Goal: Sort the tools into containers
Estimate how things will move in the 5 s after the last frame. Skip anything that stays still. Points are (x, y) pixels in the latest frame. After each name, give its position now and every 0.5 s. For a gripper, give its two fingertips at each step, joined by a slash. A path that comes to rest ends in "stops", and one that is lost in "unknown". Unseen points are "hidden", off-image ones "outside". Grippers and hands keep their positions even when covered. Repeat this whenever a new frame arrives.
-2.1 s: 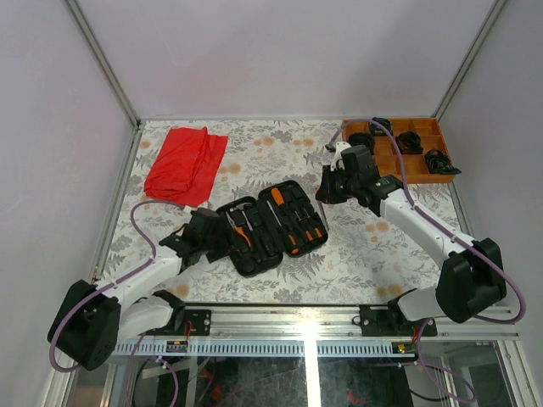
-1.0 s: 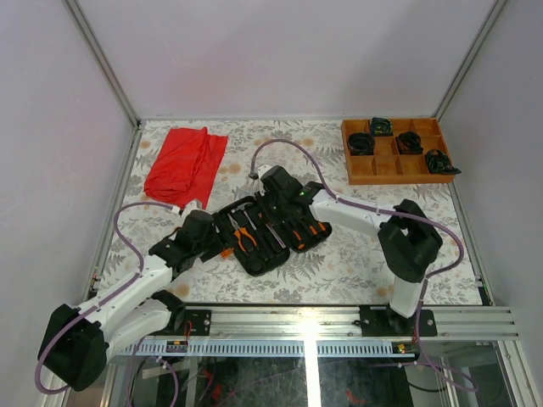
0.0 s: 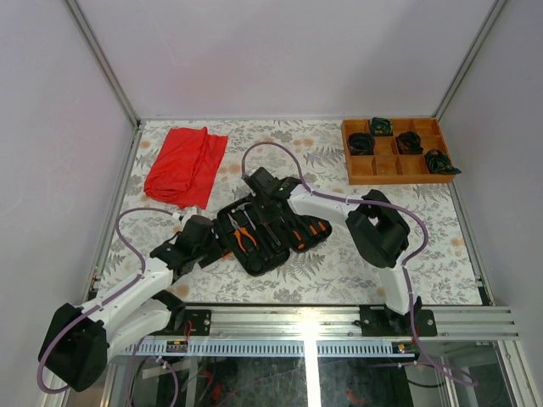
robot's left gripper: (218, 254)/(234, 245) (218, 254)/(234, 245) (217, 254)/(233, 245) (218, 255)/(234, 245) (218, 255)/(234, 245) (218, 255)/(234, 245) (217, 254)/(233, 245) (217, 252)/(234, 243) (233, 225)/(248, 216) (244, 225)/(254, 218) (255, 217)/(258, 215)
robot's right gripper: (263, 220)/(264, 220) (260, 222)/(266, 218) (263, 212)/(267, 210) (268, 227)/(270, 225) (269, 228)/(270, 227) (270, 229)/(270, 229) (269, 224)/(274, 220) (273, 218)/(275, 217) (275, 230)/(276, 230) (272, 228)/(273, 227) (272, 226)/(272, 226)

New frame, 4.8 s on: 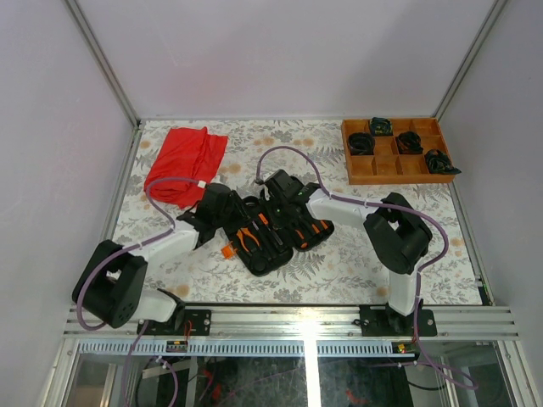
robot's left gripper: (252, 218)/(256, 214) (262, 218)/(264, 216) (266, 215)/(267, 214) (268, 214)/(269, 213) (269, 211)/(272, 209) (256, 199)/(259, 197) (244, 215)/(248, 213) (241, 219)/(244, 217) stops

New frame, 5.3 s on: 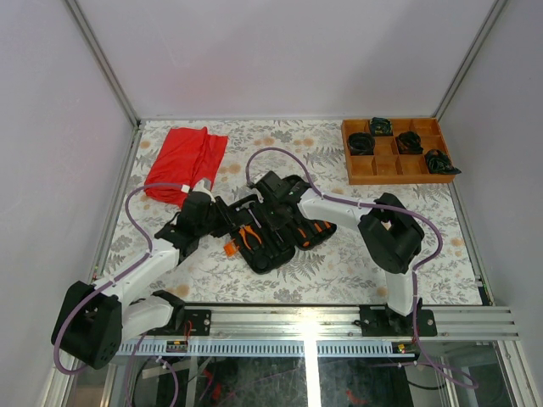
robot's left gripper: (239, 221)/(242, 219) (239, 222)/(242, 220) (239, 222)/(242, 220) (239, 222)/(243, 220) (239, 222)/(243, 220) (239, 222)/(243, 220) (238, 224)/(242, 222) (238, 224)/(241, 222) (236, 228)/(240, 226) (232, 234)/(238, 231) (236, 226)/(241, 223)
robot's right gripper: (270, 226)/(274, 224) (270, 226)/(274, 224) (271, 222)/(271, 222) (271, 222)/(271, 222) (271, 225)/(271, 225) (271, 225)/(271, 225) (271, 225)/(271, 225) (267, 217)/(270, 214) (301, 197)/(309, 193) (315, 196)/(323, 193) (321, 204)/(326, 203)

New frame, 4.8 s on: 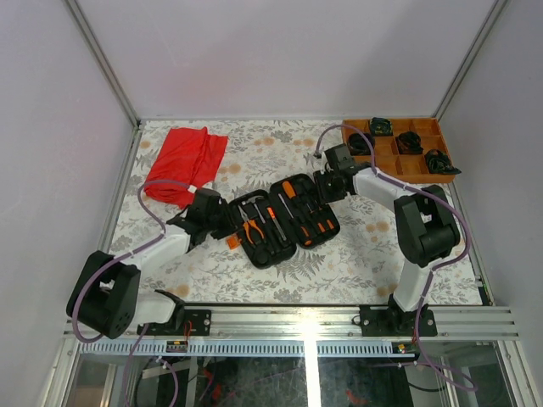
robot's left gripper: (235, 228)/(241, 226) (233, 224)/(241, 220) (228, 228)/(237, 224) (228, 232)/(234, 229) (221, 235)/(226, 231) (226, 234)/(230, 232) (227, 235)/(229, 233) (227, 235)/(229, 234) (227, 235)/(229, 234) (228, 235)/(230, 234) (227, 234)/(234, 231)
robot's right gripper: (319, 202)/(325, 201) (326, 218)/(333, 217) (335, 206)/(346, 206) (347, 206)/(356, 208) (345, 209)/(354, 211) (342, 211)/(350, 212) (340, 217)/(348, 219) (332, 217)/(337, 218) (320, 210)/(323, 210) (325, 202)/(331, 202) (334, 215)/(342, 216)

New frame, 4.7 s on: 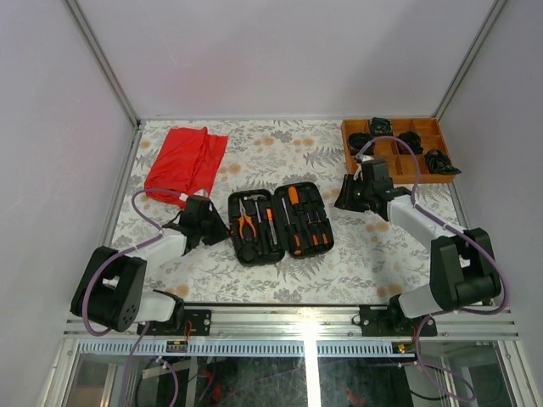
black tool case: (281, 224) (284, 222) (285, 220) (283, 218) (274, 218) (269, 219) (268, 219) (267, 221) stops
robot's left gripper: (228, 235)/(231, 233) (227, 233)/(235, 229) (225, 230)/(233, 226) (225, 230)/(233, 226) (225, 230)/(234, 225) (227, 229)/(235, 225) (227, 229)/(236, 225) (228, 231)/(237, 226) (226, 239)/(236, 233) (220, 241)/(236, 232) (219, 244)/(240, 231)
robot's right gripper: (336, 204)/(343, 205) (333, 217)/(340, 218) (329, 215)/(337, 216) (325, 202)/(331, 203) (299, 195)/(305, 194) (283, 199)/(288, 198) (274, 202)/(279, 201) (278, 207)/(286, 205) (277, 213)/(296, 209) (267, 221)/(287, 218) (268, 220)/(287, 218)

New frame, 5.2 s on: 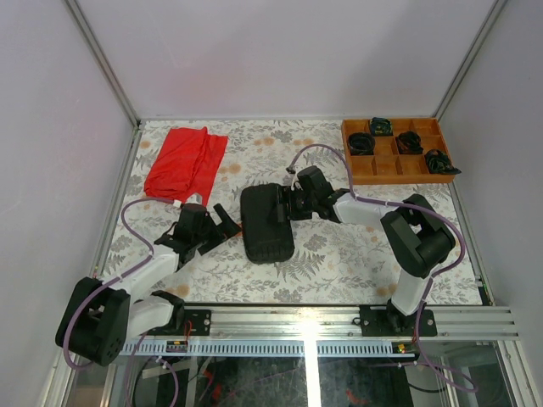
robot's left gripper: (220, 241)/(241, 228) (226, 238)/(243, 226) (231, 235)/(239, 230) (232, 235)/(238, 231) (233, 231)/(237, 228) (233, 231)/(236, 229) (233, 230)/(236, 229) (234, 230)/(237, 228) (234, 229)/(236, 228) (239, 227)/(241, 226) (239, 225)/(242, 224)

